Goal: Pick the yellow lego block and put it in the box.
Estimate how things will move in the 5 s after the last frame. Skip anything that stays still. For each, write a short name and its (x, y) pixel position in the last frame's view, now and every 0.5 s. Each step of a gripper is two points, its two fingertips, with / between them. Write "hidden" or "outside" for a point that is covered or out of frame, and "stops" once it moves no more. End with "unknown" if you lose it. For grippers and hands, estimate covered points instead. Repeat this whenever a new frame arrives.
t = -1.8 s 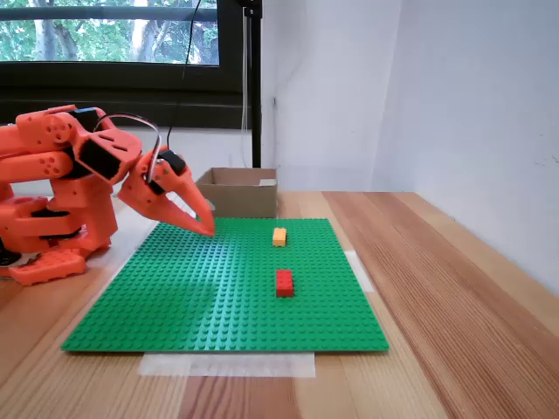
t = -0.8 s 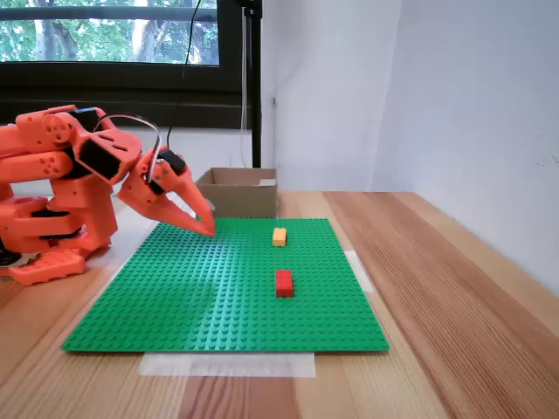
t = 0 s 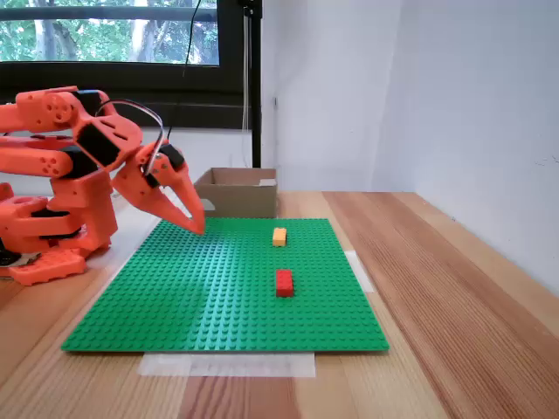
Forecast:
gripper: (205, 232)/(205, 232) (210, 203)/(210, 203) (232, 183)/(232, 183) (255, 183)/(255, 183) (263, 209)/(265, 208) (270, 229)/(280, 229) (272, 241)/(288, 241) (272, 243)/(288, 243) stops

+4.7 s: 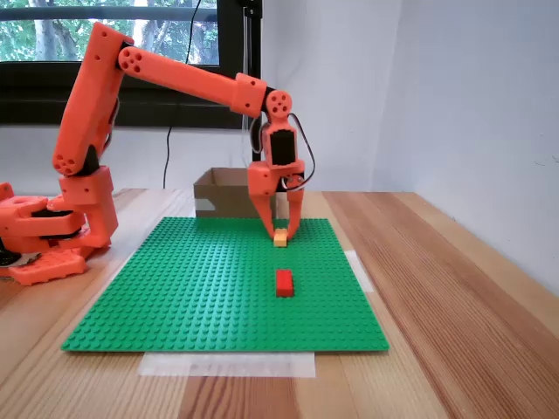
yellow lego block: (280, 237) (281, 238) (281, 230) (280, 222) (278, 203) (273, 180) (264, 164) (253, 157) (243, 158) (239, 171) (240, 183)
gripper: (275, 244)/(286, 245) (276, 245)/(285, 245) (273, 245)/(282, 245) (276, 231)/(285, 230) (276, 209)/(285, 207) (271, 188)/(280, 186) (263, 164)/(271, 161) (252, 150)/(258, 146) (237, 161)/(244, 159) (233, 177)/(239, 175) (236, 190)/(242, 188)

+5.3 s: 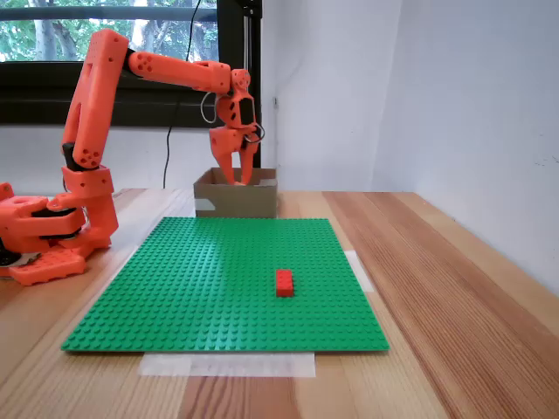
gripper: (235, 192)/(241, 190) (230, 193)/(240, 190) (234, 174)/(241, 171) (247, 148)/(249, 146) (259, 145)/(259, 144) (256, 162)/(256, 162) (237, 192)/(237, 192) (217, 223)/(217, 223) (210, 238)/(210, 238) stops

